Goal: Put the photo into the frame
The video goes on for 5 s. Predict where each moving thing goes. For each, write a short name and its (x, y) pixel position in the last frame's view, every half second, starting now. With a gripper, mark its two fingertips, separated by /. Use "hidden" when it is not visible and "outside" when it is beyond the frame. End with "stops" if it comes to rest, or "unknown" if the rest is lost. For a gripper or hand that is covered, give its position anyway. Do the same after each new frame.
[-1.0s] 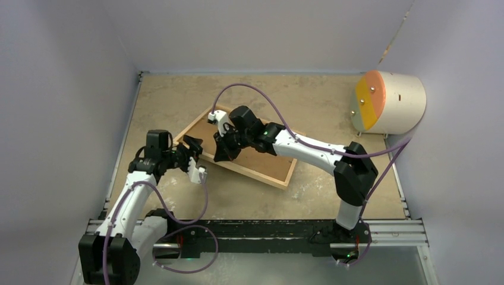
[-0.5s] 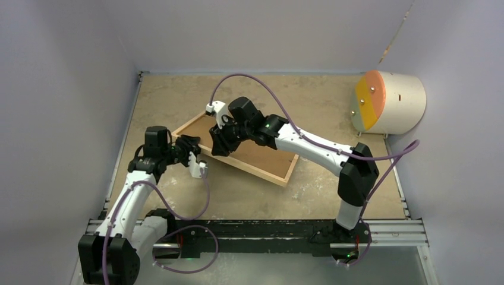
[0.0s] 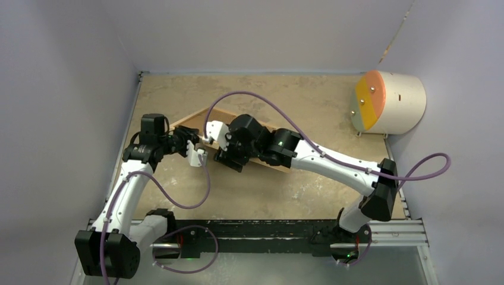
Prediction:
wooden picture frame with photo: (239, 136) (239, 135) (238, 130) (235, 120) (242, 103) (269, 95) (250, 122) (244, 139) (244, 142) stops
robot's left gripper: (199, 131)/(198, 136) (199, 131)/(198, 137) (199, 120)/(198, 137) (173, 89)/(184, 113) (166, 74)/(183, 94) (174, 101)/(188, 117) (176, 116)/(189, 130) (176, 131)/(188, 145) (176, 132)/(189, 144) (175, 133)/(192, 140) (174, 136)/(193, 142)
robot's right gripper: (226, 161)/(232, 144) (237, 154)/(242, 138) (234, 144)/(237, 138) (225, 126)/(228, 121) (243, 81)/(247, 78) (278, 74)/(282, 74) (274, 120)/(277, 121) (273, 138)/(275, 140) (271, 139)/(283, 147) (296, 124)/(315, 132) (328, 136)/(348, 145)

